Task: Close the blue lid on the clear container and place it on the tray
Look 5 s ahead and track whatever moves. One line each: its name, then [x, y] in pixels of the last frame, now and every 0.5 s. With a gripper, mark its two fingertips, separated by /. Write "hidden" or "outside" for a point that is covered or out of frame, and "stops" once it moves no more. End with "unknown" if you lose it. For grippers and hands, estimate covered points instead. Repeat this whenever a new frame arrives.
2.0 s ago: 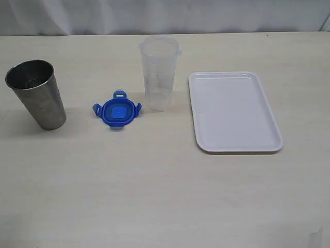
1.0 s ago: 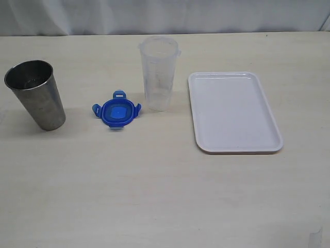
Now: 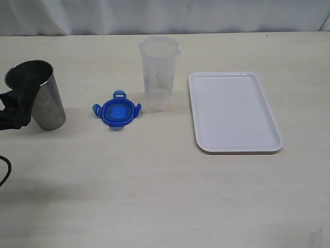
robot's left gripper: outside/[35, 82] [8, 95]/[53, 102] [19, 93]/[61, 99] [22, 90]/[63, 96] [26, 80]/[66, 88] [26, 80]/[66, 87] [27, 85]/[66, 91] [27, 81]/[67, 88] [31, 82]/[62, 87] [34, 83]/[65, 89] [34, 83]/[65, 89]

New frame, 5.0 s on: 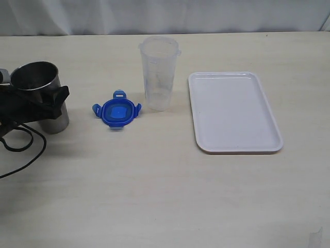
stainless steel cup: [42, 97] [43, 87] [44, 77] [70, 46] [96, 14] [119, 15] [131, 20] [135, 18] [137, 17] stops
robot's left gripper: [34, 83]/[65, 89] [32, 65]/[64, 73] [40, 62]/[71, 72] [46, 41]/[76, 50] outside outside outside/[158, 9] outside/[159, 17] outside/[159, 18] outside/[159, 21] outside/[158, 21]

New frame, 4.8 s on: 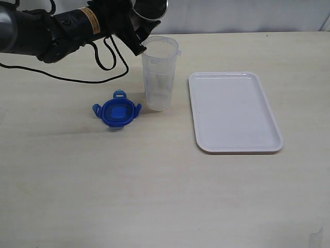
stainless steel cup: [138, 17] [138, 16] [139, 16] [139, 15] [140, 14] [140, 14] [140, 13] [140, 12] [138, 14] [120, 14] [102, 7]
robot's left gripper: outside/[158, 21] outside/[157, 22] outside/[157, 21] outside/[157, 22] outside/[156, 22] outside/[155, 22] outside/[154, 22] outside/[153, 22] outside/[158, 19] outside/[145, 3] outside

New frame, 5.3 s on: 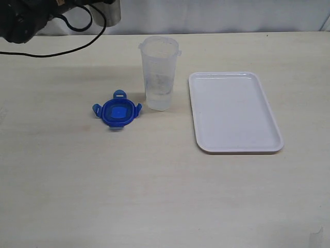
stainless steel cup: [100, 0] [77, 6] [78, 18] [85, 29] [93, 31] [97, 32] [88, 32] [93, 32] [96, 33] stops
robot's left gripper: outside outside [69, 0]/[96, 4] [78, 19]/[104, 22] [94, 20]/[119, 24] [87, 21]/[112, 23] [77, 20]/[103, 22] [86, 22]/[111, 25] [87, 23]/[112, 26] [89, 24]/[114, 27] [89, 25]/[114, 29]

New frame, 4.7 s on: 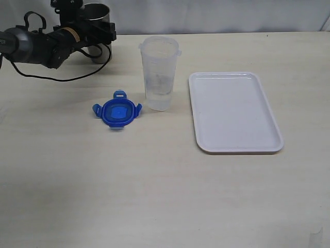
robot's left gripper: [89, 24]/[114, 27] [89, 25]/[114, 29] [89, 26]/[114, 29] [89, 41]/[116, 47] [85, 50]/[112, 54] [83, 40]/[112, 45] [68, 35]/[100, 40] [6, 28]/[50, 32] [67, 87]/[101, 92] [85, 89]/[98, 90] [88, 110]/[100, 112]

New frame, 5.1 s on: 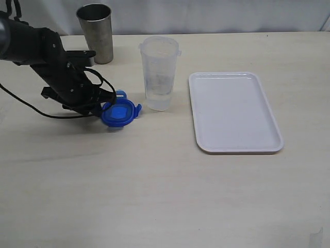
blue lid with clips: [118, 111] [120, 111] [120, 111] [116, 113] [112, 115] [101, 95] [97, 64] [125, 15] [147, 5] [149, 9] [151, 7]
robot's left gripper: [89, 111]/[101, 112] [96, 107]/[108, 108] [96, 109]/[108, 109] [101, 110]/[104, 110] [98, 110]/[99, 110] [91, 81]/[92, 81] [86, 54]/[87, 55] outside outside outside outside

